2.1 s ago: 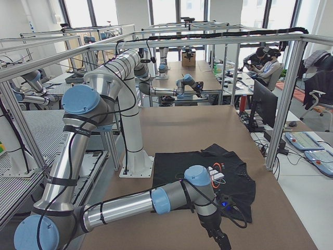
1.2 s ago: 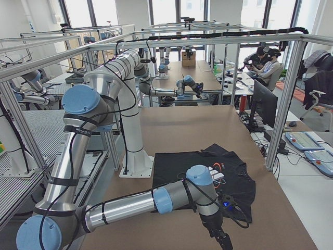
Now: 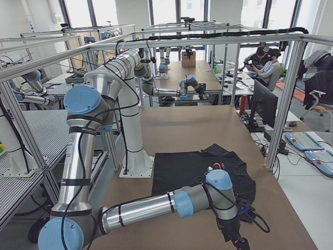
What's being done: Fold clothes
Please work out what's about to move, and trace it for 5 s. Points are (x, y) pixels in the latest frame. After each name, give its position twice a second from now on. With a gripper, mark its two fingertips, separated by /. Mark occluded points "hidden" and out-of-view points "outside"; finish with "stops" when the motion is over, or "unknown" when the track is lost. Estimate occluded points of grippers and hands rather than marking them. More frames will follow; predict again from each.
left gripper: (202, 101)/(204, 99) (207, 103)/(209, 102) (210, 111)/(212, 110) (214, 119)/(216, 118) (216, 124)/(218, 123) (217, 125)/(219, 124) (218, 126)/(220, 125) stops
right gripper: outside outside outside outside (247, 239)/(252, 237) (245, 234)/(251, 232) (244, 228)/(249, 227) (242, 225)/(247, 223) (240, 225)/(244, 223) (238, 223)/(241, 222) (236, 221)/(239, 220)

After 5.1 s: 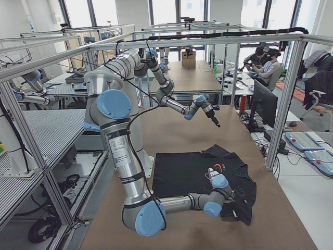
left gripper: (219, 128)/(221, 127) (218, 127)/(220, 126) (218, 127)/(220, 126) (218, 127)/(220, 126) (217, 128)/(219, 127) (216, 130)/(218, 128) (215, 133)/(217, 132) (211, 141)/(213, 139) (210, 144)/(213, 142) (210, 146)/(212, 145) (210, 147)/(212, 146)
right gripper: (236, 220)/(238, 220) (234, 209)/(236, 208) (232, 197)/(234, 197) (230, 190)/(232, 189) (229, 188)/(231, 187) stops

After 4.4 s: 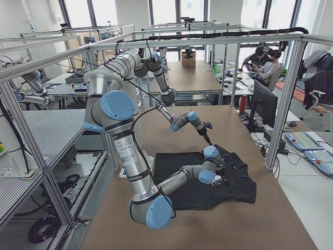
left gripper: (210, 146)/(212, 144) (210, 147)/(212, 145) (210, 148)/(212, 146) (210, 149)/(212, 147) (210, 149)/(212, 148) (212, 149)/(213, 148) (214, 149)/(216, 149) (215, 151)/(216, 151) (214, 154)/(215, 154) stops

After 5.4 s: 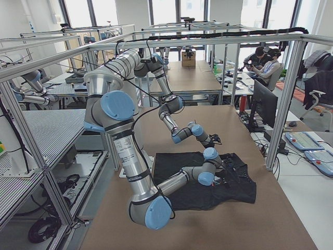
left gripper: (215, 156)/(216, 155) (217, 156)/(218, 155) (218, 156)/(219, 156) (218, 157)/(219, 156) (219, 157)/(220, 157) (220, 158)/(222, 157) (222, 158)/(223, 157) (222, 160)/(224, 159) (223, 162)/(225, 160) (222, 158)/(224, 156) (215, 152)/(217, 150)
right gripper: (227, 187)/(228, 187) (227, 188)/(228, 187) (227, 188)/(229, 187) (227, 188)/(229, 187) (227, 188)/(229, 187) (227, 188)/(229, 187) (227, 188)/(228, 187) (226, 189)/(229, 188) (226, 191)/(229, 190) (224, 188)/(228, 187) (217, 187)/(221, 185)

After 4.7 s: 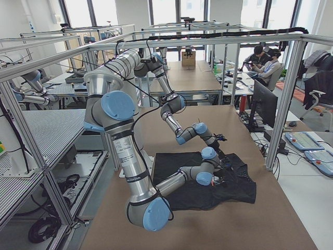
left gripper: (222, 156)/(224, 154) (209, 148)/(211, 147) (196, 142)/(199, 140) (194, 142)/(196, 140) (193, 142)/(195, 140) (193, 142)/(195, 140) (193, 142)/(195, 140) (193, 142)/(195, 140) (191, 142)/(193, 141) (184, 144)/(187, 143) (173, 147)/(176, 145)
right gripper: (224, 187)/(227, 185) (212, 187)/(215, 185) (200, 188)/(203, 187) (188, 199)/(192, 198) (175, 206)/(180, 205) (164, 208)/(168, 207) (156, 209)/(161, 209) (154, 210)/(158, 210) stops

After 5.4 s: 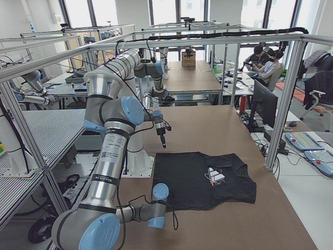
black printed T-shirt: (202, 180) (202, 180) (202, 180) (202, 180) (202, 180) (200, 179) (194, 176) (188, 172) (184, 170) (190, 172) (197, 174)
left gripper: (163, 148)/(166, 147) (161, 150)/(163, 150) (158, 152)/(161, 152) (157, 153)/(159, 152) (157, 152)/(159, 152) (157, 149)/(158, 149) (155, 140)/(156, 140) (153, 130)/(154, 130) (152, 125)/(154, 125) (163, 126)/(164, 126) (174, 128)/(175, 127)
right gripper: (152, 211)/(155, 210) (153, 211)/(155, 210) (153, 211)/(155, 210) (153, 210)/(155, 210) (153, 210)/(155, 209) (153, 206)/(154, 206) (151, 197)/(153, 196) (149, 188)/(151, 187) (153, 183)/(155, 183) (166, 185)/(167, 184) (179, 186)/(180, 186)

